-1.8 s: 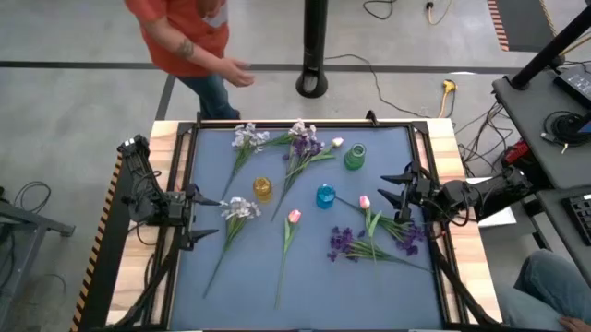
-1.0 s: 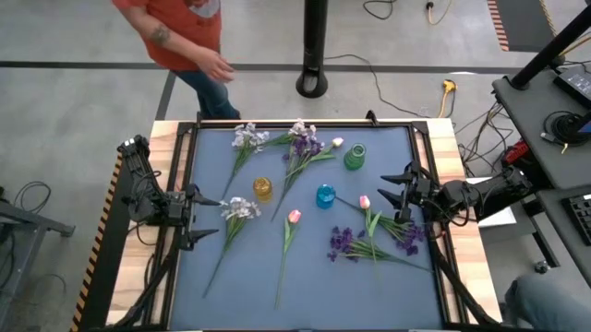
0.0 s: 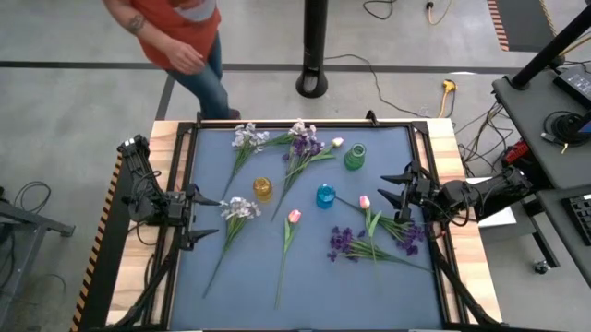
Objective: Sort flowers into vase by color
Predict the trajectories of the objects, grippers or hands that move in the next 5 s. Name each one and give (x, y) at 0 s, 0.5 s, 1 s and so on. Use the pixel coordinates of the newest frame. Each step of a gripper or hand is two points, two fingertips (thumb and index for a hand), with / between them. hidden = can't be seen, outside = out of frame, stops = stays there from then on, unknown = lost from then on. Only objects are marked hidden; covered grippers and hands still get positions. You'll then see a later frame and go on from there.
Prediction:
hand on the left: (202, 57)/(203, 65) (210, 89)/(211, 98) (211, 112)/(209, 125) (206, 111)/(201, 126) (202, 110)/(194, 127) (199, 102)/(188, 120) (202, 69)/(193, 78) (205, 36)/(198, 36) (212, 7)/(207, 1) outside (237, 2)/(244, 6)
hand on the right: outside (249, 36)/(265, 38) (266, 65)/(288, 64) (268, 65)/(292, 64) (269, 65)/(296, 64) (266, 62)/(294, 62) (246, 47)/(266, 53) (225, 31)/(238, 44) (210, 12)/(217, 26) outside outside
robot's left gripper: (220, 206)/(218, 230) (220, 206)/(218, 230) (220, 206)/(218, 230) (220, 206)/(218, 230) (216, 201)/(212, 224) (206, 186)/(199, 206) (207, 181)/(200, 197) (210, 181)/(207, 198) (213, 179)/(220, 195) (237, 204)/(243, 225) (250, 215)/(260, 234)
robot's right gripper: (376, 191)/(379, 180) (376, 191)/(379, 180) (376, 191)/(379, 180) (376, 191)/(379, 180) (377, 191)/(378, 181) (379, 187)/(380, 178) (376, 190)/(376, 181) (370, 192)/(374, 183) (365, 195)/(370, 187) (369, 198)/(377, 192) (370, 197)/(378, 190)

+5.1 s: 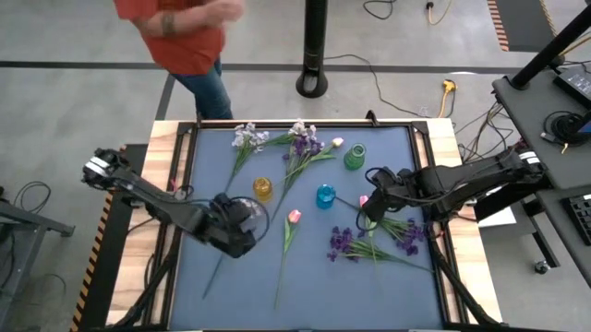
pink tulip: (371, 229) (371, 229) (371, 229) (371, 230) (371, 230) (371, 230) (372, 225) (369, 217) (364, 224) (359, 231) (347, 224)
hand on the left: (237, 2)/(244, 6) (250, 22)/(261, 24) (260, 35)/(273, 38) (266, 38)/(277, 45) (272, 42)/(280, 51) (276, 42)/(284, 54) (277, 42)/(284, 54) (274, 40)/(283, 52) (272, 29)/(282, 37) (270, 18)/(280, 23) (261, 4)/(271, 7)
robot's left gripper: (242, 210)/(254, 228) (249, 211)/(261, 231) (257, 216)/(264, 235) (272, 220)/(276, 238) (275, 220)/(281, 238) (275, 216)/(281, 234) (275, 217)/(281, 234) (275, 219)/(281, 236) (287, 224)/(293, 241) (288, 226)/(295, 244) (291, 227)/(292, 245)
robot's right gripper: (370, 197)/(378, 190) (368, 205)/(376, 197) (366, 209)/(374, 201) (362, 205)/(373, 196) (362, 207)/(372, 198) (362, 204)/(366, 201) (359, 202)/(361, 200) (357, 186)/(360, 184) (354, 191)/(356, 189) (351, 213)/(352, 209) (335, 206)/(335, 202)

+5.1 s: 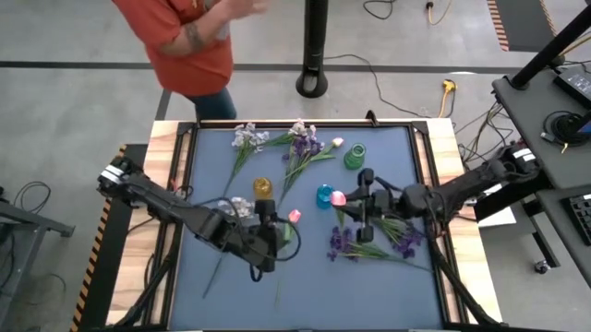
pink tulip: (342, 219) (344, 192) (356, 151) (342, 154) (337, 154) (335, 158) (332, 163) (331, 166) (333, 167) (336, 168) (344, 167)
hand on the left: (257, 0)/(268, 3) (197, 3)/(203, 8) outside outside outside outside outside outside outside outside outside
robot's left gripper: (289, 221)/(289, 238) (277, 207)/(279, 223) (267, 192)/(272, 208) (261, 180)/(269, 195) (260, 182)/(267, 196) (260, 182)/(267, 196) (260, 182)/(267, 196) (260, 182)/(267, 196) (262, 184)/(269, 198) stops
robot's right gripper: (332, 203)/(332, 199) (350, 178)/(351, 174) (365, 132)/(368, 129) (352, 134)/(354, 130) (338, 135)/(339, 131) (334, 138)/(336, 134) (328, 145)/(331, 140) (325, 154)/(331, 140) (332, 162)/(341, 142) (335, 164)/(343, 144) (346, 166)/(355, 147)

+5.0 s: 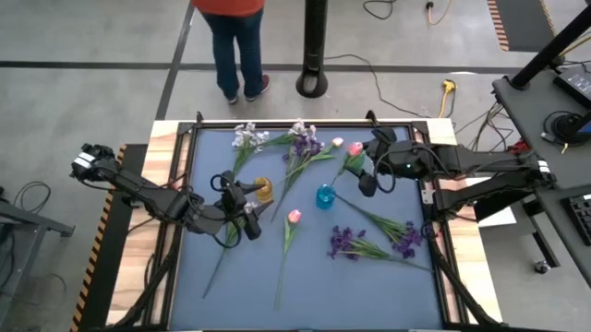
white flower bunch: (230, 234) (230, 234) (230, 234) (230, 234) (230, 234) (248, 238) (274, 233) (282, 214) (268, 181) (258, 155) (258, 158)
robot's left gripper: (265, 186)/(273, 200) (266, 190)/(273, 204) (236, 234)/(245, 242) (216, 245)/(227, 252) (219, 255)/(222, 257) (228, 263)/(228, 263) (270, 249)/(270, 249) (282, 203)/(282, 203) (268, 166)/(268, 166) (262, 167)/(262, 167) (259, 165)/(260, 166)
robot's right gripper: (346, 166)/(355, 147) (362, 168)/(372, 149) (373, 175)/(383, 157) (370, 174)/(380, 157) (370, 174)/(380, 157) (371, 174)/(380, 157) (371, 178)/(380, 160) stops

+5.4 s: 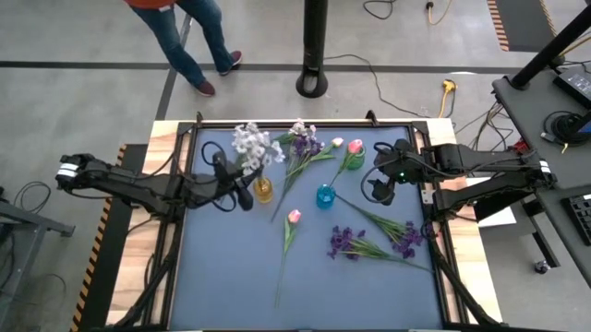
white flower bunch: (258, 160) (268, 165) (274, 169) stops
purple flower bunch: (367, 250) (367, 250) (367, 250) (367, 250) (367, 250) (367, 250) (367, 248) (366, 250) (356, 249) (355, 241) (381, 231)
robot's left gripper: (257, 168)/(260, 172) (252, 181)/(257, 188) (236, 184)/(243, 190) (238, 187)/(244, 194) (247, 206)/(251, 215) (247, 203)/(252, 211) (251, 202)/(256, 210) (253, 191)/(258, 201) stops
robot's right gripper: (368, 179)/(377, 162) (369, 180)/(378, 163) (376, 187)/(385, 171) (382, 213)/(391, 198) (370, 247)/(371, 228) (373, 263)/(375, 244) (375, 257)/(376, 247) (376, 254)/(376, 254) (364, 254)/(364, 252) (349, 243)/(349, 241) (355, 227)/(355, 225)

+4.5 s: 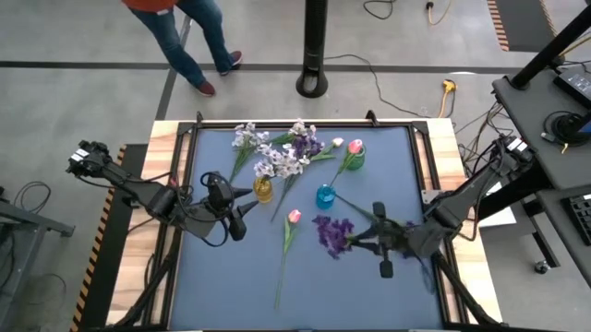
purple flower bunch: (355, 241) (381, 231) (396, 151) (397, 109) (391, 105) (385, 108) (381, 110) (381, 110) (380, 110) (376, 117) (372, 124)
robot's right gripper: (349, 243)/(349, 241) (355, 227)/(355, 225) (384, 159)/(385, 157) (387, 110)/(389, 109) (384, 108)/(385, 108) (374, 114)/(376, 113) (375, 114)/(376, 113) (375, 114)/(376, 113) (374, 114)/(376, 113) (369, 117)/(377, 114) (363, 122)/(374, 116)

